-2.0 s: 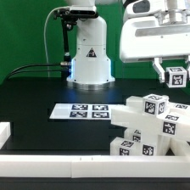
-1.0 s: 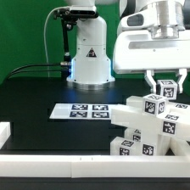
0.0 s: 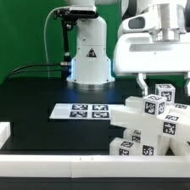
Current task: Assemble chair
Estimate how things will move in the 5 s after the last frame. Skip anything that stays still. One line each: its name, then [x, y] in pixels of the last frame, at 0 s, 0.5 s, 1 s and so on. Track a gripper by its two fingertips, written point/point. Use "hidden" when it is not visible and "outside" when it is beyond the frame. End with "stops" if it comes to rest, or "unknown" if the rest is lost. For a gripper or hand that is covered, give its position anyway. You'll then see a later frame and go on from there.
white tagged cube nut: [165, 94] [165, 94] [164, 94] [164, 94] [165, 94] [166, 95] [168, 95] [173, 95] [169, 96] [165, 97] [161, 98]
white chair assembly: [157, 127] [157, 127] [156, 127] [156, 127] [155, 128] [155, 128] [155, 128] [159, 128] [154, 128] [149, 128] [146, 128]
gripper: [155, 96]/[181, 95] [147, 93]/[181, 93] [153, 93]/[176, 94] [157, 93]/[171, 94] [161, 93]/[171, 95] [155, 90]/outside [156, 91]/[188, 92] [168, 91]/[181, 92] [165, 92]/[173, 93] [156, 93]/[160, 94] [151, 94]/[170, 96]

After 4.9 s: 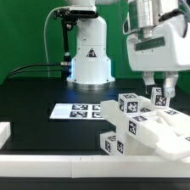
white tagged cube nut: [161, 98] [161, 98] [161, 98] [160, 98] [166, 100] [168, 100] [169, 101] [169, 101] [169, 101] [172, 101] [174, 102]
white chair assembly: [146, 128] [146, 128] [146, 128] [146, 128] [151, 128] [153, 128] [154, 128] [154, 128] [155, 128] [157, 128] [158, 128]
gripper: [153, 94]/[168, 96] [145, 96]/[176, 97] [143, 99]/[178, 99] [153, 99]/[168, 100] [158, 99]/[167, 101] [160, 99]/[173, 100] [149, 99]/[183, 99] [153, 99]/[184, 101] [161, 100]/[175, 101] [168, 100]/[178, 102] [156, 100]/[188, 103]

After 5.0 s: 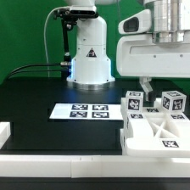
white tagged cube nut: [174, 102] [174, 104] [179, 112] [165, 116] [164, 115] [174, 116] [172, 120] [172, 121] [172, 121] [169, 111] [160, 103]
white chair assembly: [158, 128] [159, 131] [158, 138] [145, 139] [142, 137] [152, 139] [150, 142] [149, 143] [149, 143] [151, 137] [145, 129]
gripper: [156, 100]/[188, 103] [155, 102]/outside [162, 103]/[183, 102] [161, 102]/[177, 102] [162, 104]/[179, 104] [158, 109]/[173, 109] [154, 108]/[170, 108] [148, 100]/[180, 101] [126, 83]/[165, 83] [128, 97]/[163, 98] [120, 103]/[154, 104]

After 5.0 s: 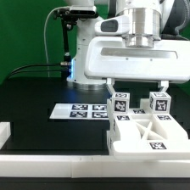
white tagged cube nut: [160, 103] [160, 103] [160, 103] [160, 103] [165, 103] [166, 103] [167, 103] [167, 103] [167, 103] [167, 103] [170, 103]
white chair assembly: [145, 129] [145, 129] [145, 129] [145, 129] [147, 129] [149, 128] [148, 129] [148, 128] [148, 128] [148, 128] [150, 128]
gripper: [120, 103]/[154, 104] [136, 89]/[170, 88] [149, 93]/[187, 92] [145, 98]/[183, 98] [156, 101]/[179, 101] [162, 101]/[178, 102] [164, 101]/[177, 101] [151, 103]/[185, 103] [151, 103]/[187, 102] [154, 102]/[184, 99] [162, 100]/[177, 101]

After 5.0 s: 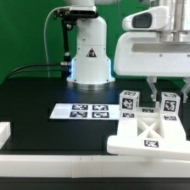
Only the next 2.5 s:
white tagged cube nut: [170, 103] [174, 103] [174, 102] [176, 102] [172, 102] [169, 101]
white chair assembly: [150, 128] [159, 129] [159, 128] [159, 126] [156, 127] [154, 127]
gripper: [162, 100]/[177, 101] [170, 100]/[185, 102] [172, 100]/[182, 102] [178, 101]/[181, 103] [179, 100]/[182, 105] [177, 83]/[185, 86]

